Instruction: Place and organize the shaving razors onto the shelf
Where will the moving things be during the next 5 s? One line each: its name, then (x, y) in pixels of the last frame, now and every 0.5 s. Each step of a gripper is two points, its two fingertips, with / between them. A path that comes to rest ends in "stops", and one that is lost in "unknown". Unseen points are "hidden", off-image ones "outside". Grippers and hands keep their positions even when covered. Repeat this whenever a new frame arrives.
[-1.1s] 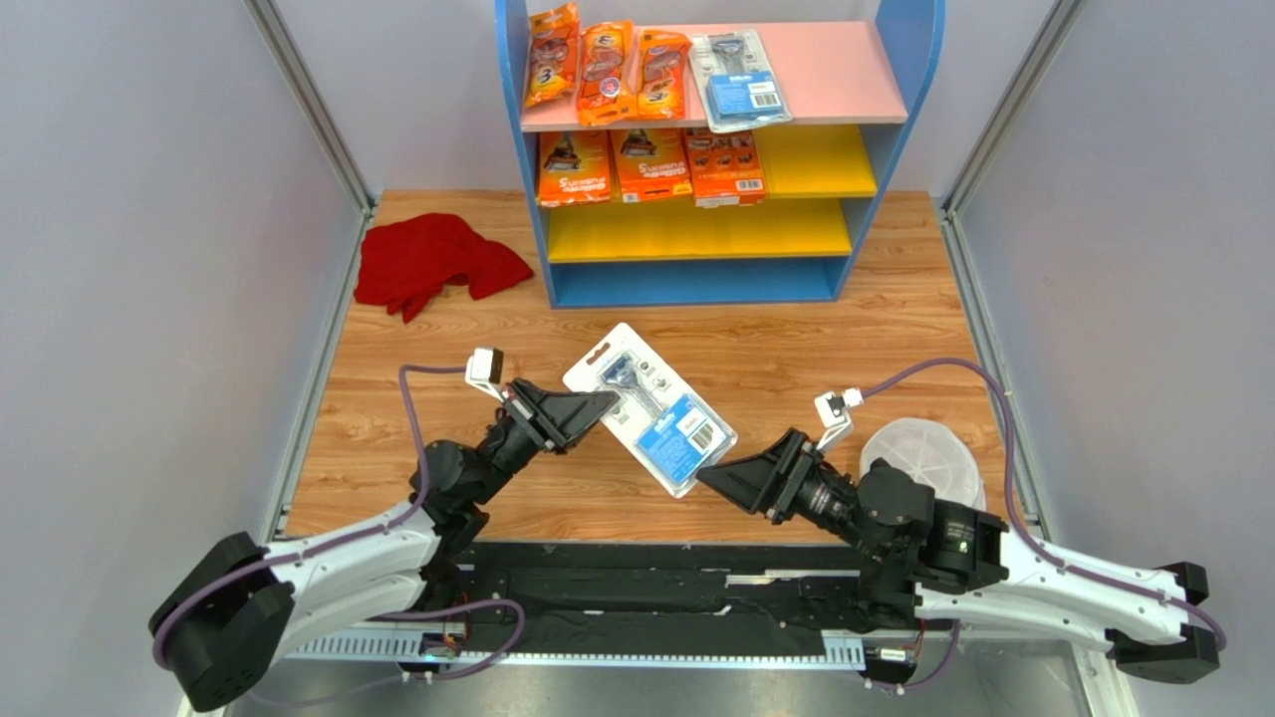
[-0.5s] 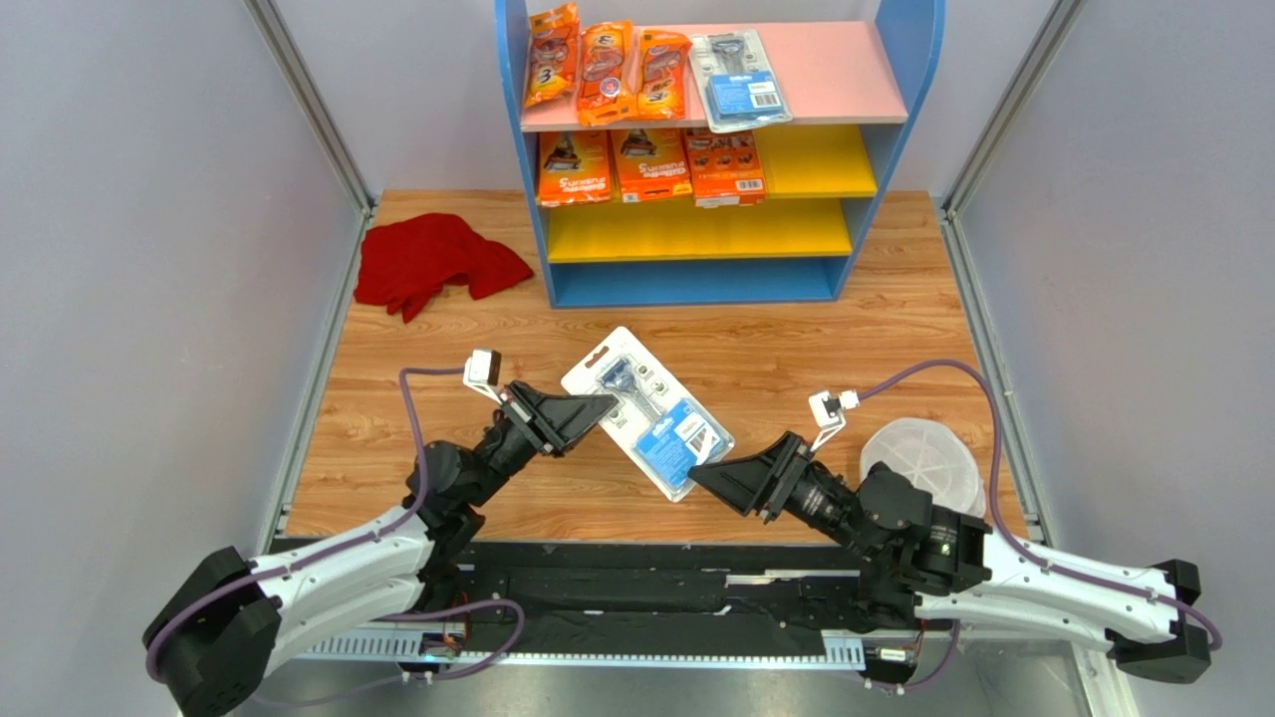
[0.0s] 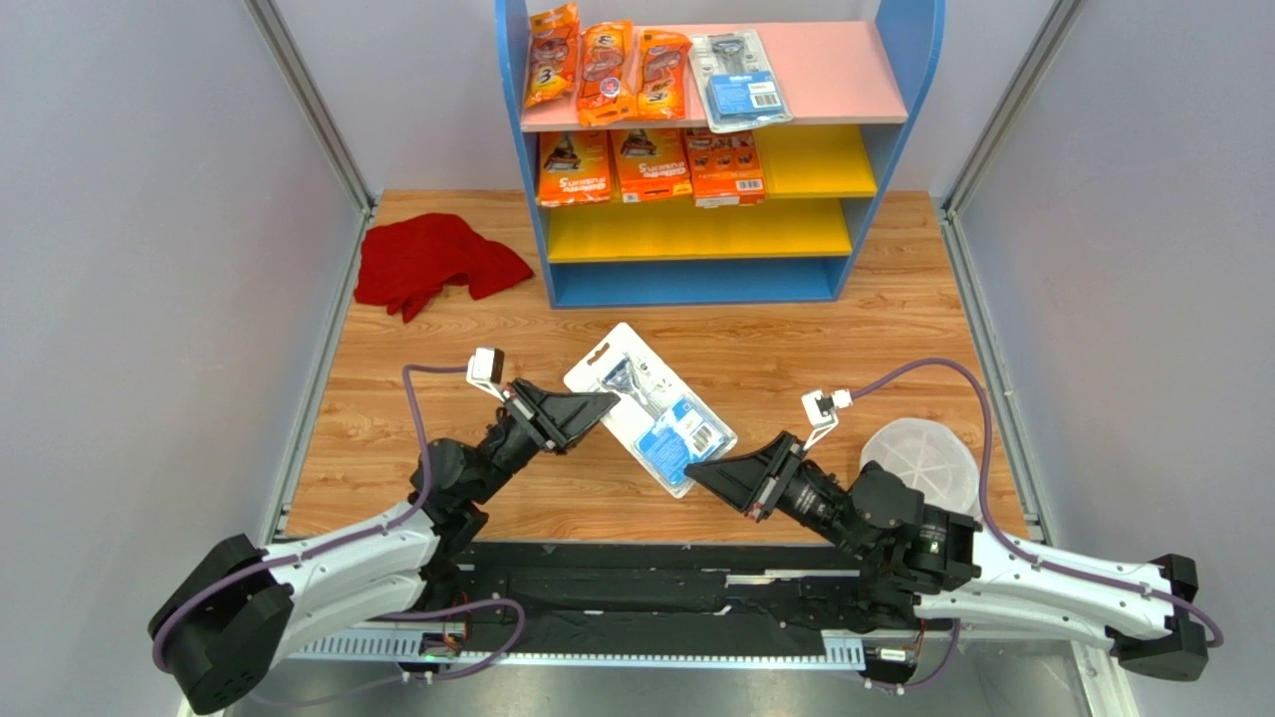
white and blue razor pack: (649, 408) (657, 412) (665, 413) (657, 363) (628, 218) (743, 73) (833, 40) (835, 50) (819, 59) (807, 64) (804, 72)
robot's left gripper: (616, 393)/(616, 393) (612, 403)/(609, 398) (506, 412)/(553, 391) (474, 459)/(527, 440) (475, 460)/(528, 441) stops
robot's right gripper: (688, 470)/(689, 470) (696, 470)/(696, 470) (699, 475)/(700, 475) (687, 428)/(689, 428) (664, 267)/(666, 268) (770, 121)/(772, 122) (846, 82)/(847, 84) (846, 84)/(846, 87) (832, 87)/(832, 92) (817, 82)/(821, 110) (811, 100)/(820, 142)

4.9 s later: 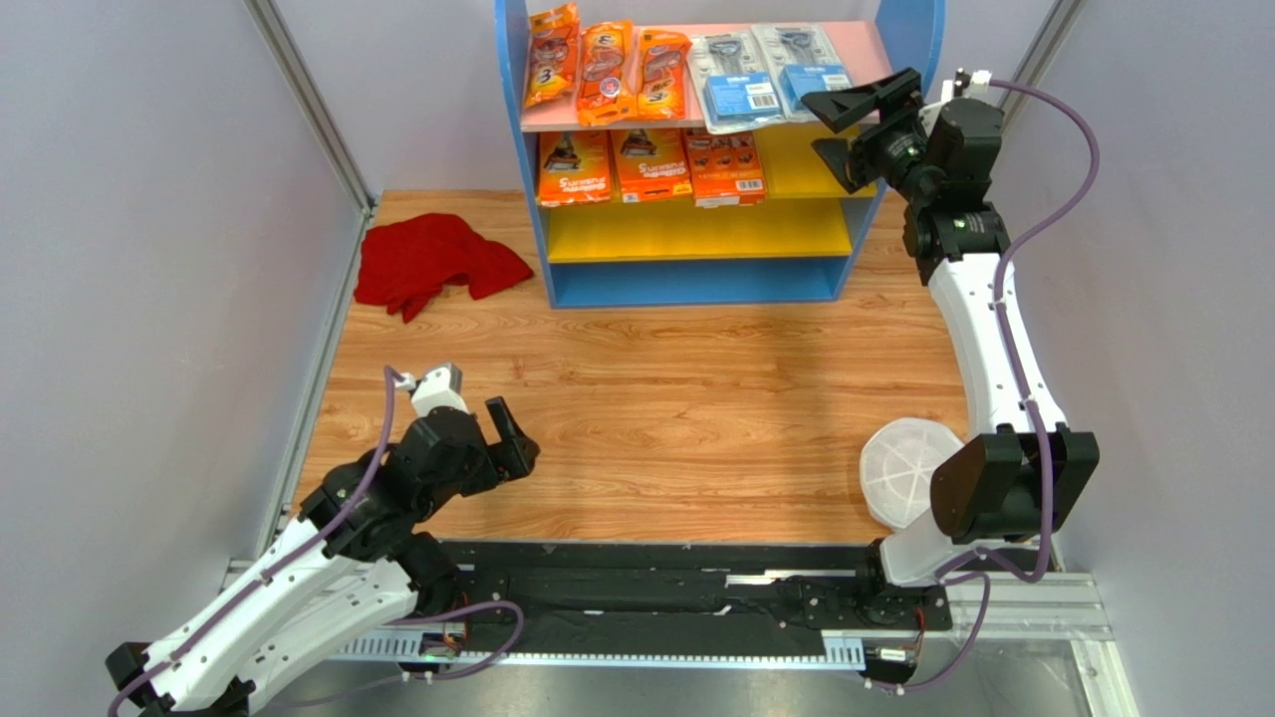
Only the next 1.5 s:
robot's left gripper: (483, 463)/(535, 446) (483, 462)/(535, 447) (484, 420)/(541, 416) unknown
robot's right gripper: (811, 96)/(820, 137) (811, 108)/(823, 154) (814, 286)/(850, 317) unknown

